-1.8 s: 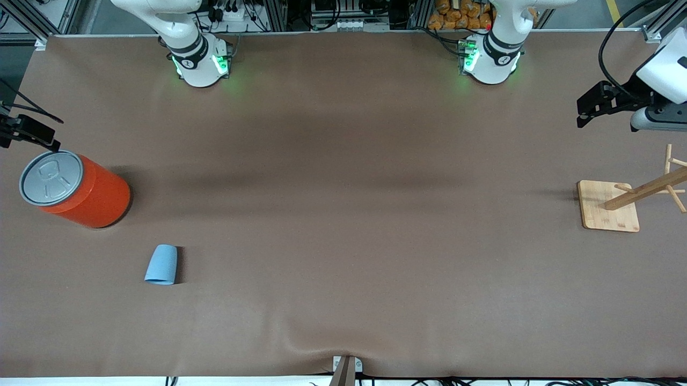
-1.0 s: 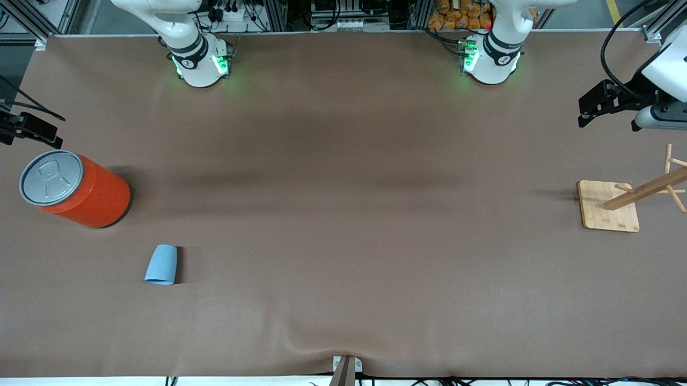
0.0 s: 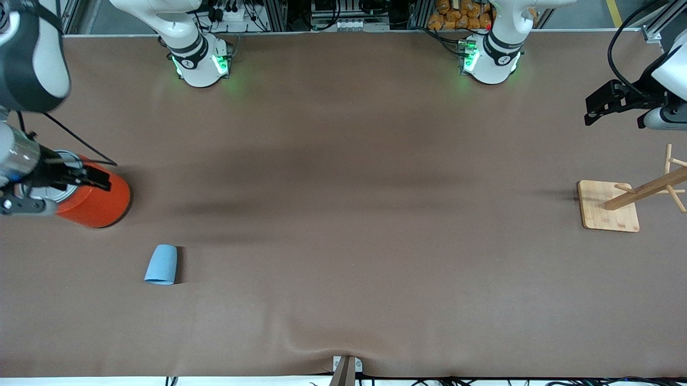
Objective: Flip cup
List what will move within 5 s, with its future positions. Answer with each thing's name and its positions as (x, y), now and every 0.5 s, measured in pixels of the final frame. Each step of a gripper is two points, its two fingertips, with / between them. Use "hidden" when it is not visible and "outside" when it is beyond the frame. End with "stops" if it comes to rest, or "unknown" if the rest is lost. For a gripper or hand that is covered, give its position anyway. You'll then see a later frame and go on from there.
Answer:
light blue cup: (162, 265) (162, 265) (162, 265) (162, 265) (162, 265) (162, 265) (162, 267) (159, 274) (178, 278) (234, 265) (299, 242)
robot's right gripper: (69, 188)/(109, 188) (113, 224)/(148, 222) (129, 247)/(163, 241) (132, 260)/(165, 255) (138, 266)/(170, 262) (146, 265)/(176, 261) (148, 266)/(176, 262) (148, 271)/(173, 266) (153, 281)/(179, 268) (219, 274)/(237, 254) (286, 251)/(296, 229)

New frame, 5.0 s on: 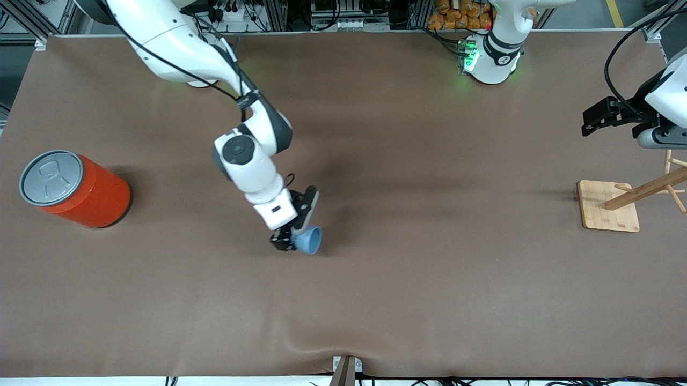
light blue cup: (305, 239) (341, 215) (343, 221) (342, 228) (341, 231) (341, 232) (341, 232) (341, 232) (341, 232) (341, 232) (352, 238)
robot's left gripper: (585, 132)/(631, 134) (581, 136)/(627, 138) (580, 137)/(627, 138) (557, 136)/(600, 141) (494, 142)/(531, 150) (424, 169)/(455, 180) (380, 202)/(403, 213) (359, 214)/(375, 223) (352, 225)/(364, 231) (340, 223)/(348, 226) (344, 231)/(345, 231)
robot's right gripper: (292, 249)/(300, 227) (334, 225)/(338, 204) (332, 233)/(338, 208) (309, 245)/(328, 220) (237, 271)/(267, 252) (197, 263)/(230, 251) (138, 241)/(174, 234) (106, 217)/(144, 213) (93, 187)/(131, 185) (103, 184)/(139, 181) (110, 184)/(150, 179)

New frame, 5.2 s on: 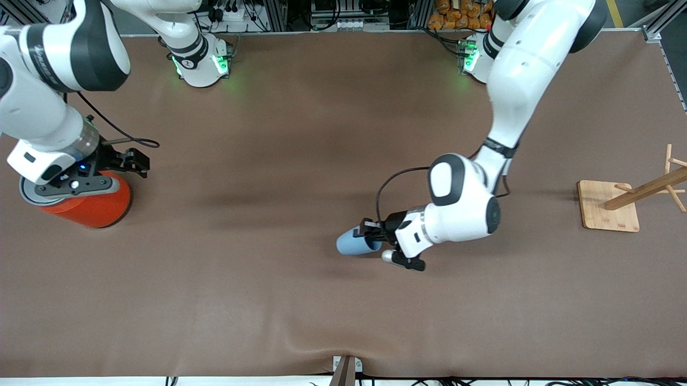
light blue cup: (359, 241) (431, 235) (467, 225) (503, 215) (518, 212) stops
robot's left gripper: (353, 234)/(354, 235) (425, 227)/(427, 228) (482, 213)/(484, 213) (512, 205)/(514, 205) (507, 205)/(515, 205) (520, 210)/(552, 209) (566, 196)/(609, 197) (594, 159)/(644, 160) (586, 125)/(634, 127) (579, 117)/(626, 119) (581, 118)/(628, 119)
robot's right gripper: (104, 179)/(144, 175) (61, 162)/(107, 157) (43, 146)/(91, 142) (49, 145)/(91, 145) (64, 148)/(108, 147) (60, 150)/(104, 149) (70, 152)/(114, 149) (78, 154)/(122, 151) stops

